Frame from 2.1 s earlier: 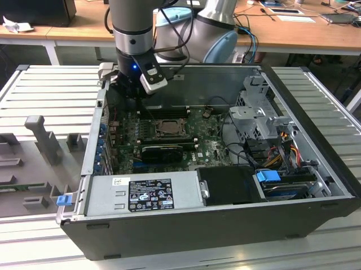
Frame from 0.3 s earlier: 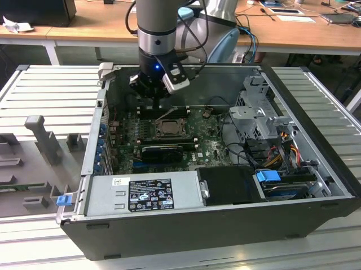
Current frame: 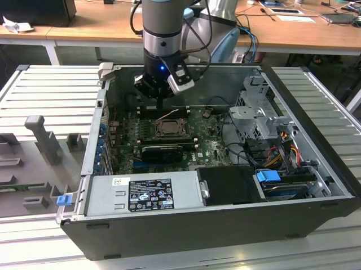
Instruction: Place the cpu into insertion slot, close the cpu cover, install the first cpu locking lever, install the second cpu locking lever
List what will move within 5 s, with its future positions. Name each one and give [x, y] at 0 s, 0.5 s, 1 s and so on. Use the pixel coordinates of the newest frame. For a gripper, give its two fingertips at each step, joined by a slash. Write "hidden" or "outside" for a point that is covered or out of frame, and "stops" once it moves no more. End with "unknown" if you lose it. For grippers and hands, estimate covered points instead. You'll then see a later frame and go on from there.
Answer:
gripper: [159, 108]/[159, 108] [161, 110]/[160, 110] [162, 111]/[162, 111] [165, 111]/[165, 111] [166, 112]/[165, 112] [166, 112]/[166, 112] [166, 112]/[166, 112] [166, 113]/[166, 113] [167, 112]/[167, 112] [170, 112]/[170, 112] [171, 112]/[171, 112]

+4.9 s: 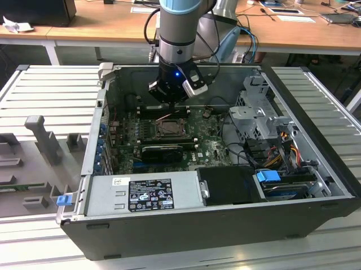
gripper: [171, 112]/[171, 112] [173, 114]/[173, 114] [174, 115]/[174, 116] [174, 117]/[174, 117] stops

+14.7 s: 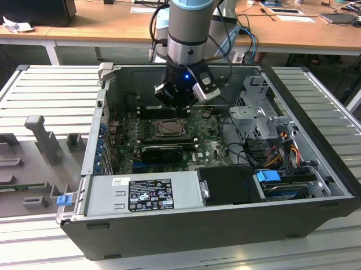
gripper: [178, 116]/[178, 116] [178, 117]/[178, 117] [178, 118]/[178, 118] [178, 119]/[178, 119] [178, 121]/[178, 121] [179, 128]/[179, 128] [173, 131]/[173, 131] [165, 132]/[165, 132] [163, 133]/[162, 133] [161, 136]/[161, 136] [159, 137]/[159, 137]

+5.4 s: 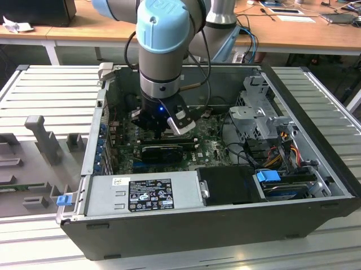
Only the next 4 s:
gripper: [158, 137]/[158, 137] [157, 136]/[157, 136] [156, 136]/[156, 136] [156, 137]/[155, 137] [155, 136]/[155, 136] [155, 131]/[155, 131] [155, 126]/[155, 126] [156, 124]/[156, 124] [162, 123]/[162, 123]

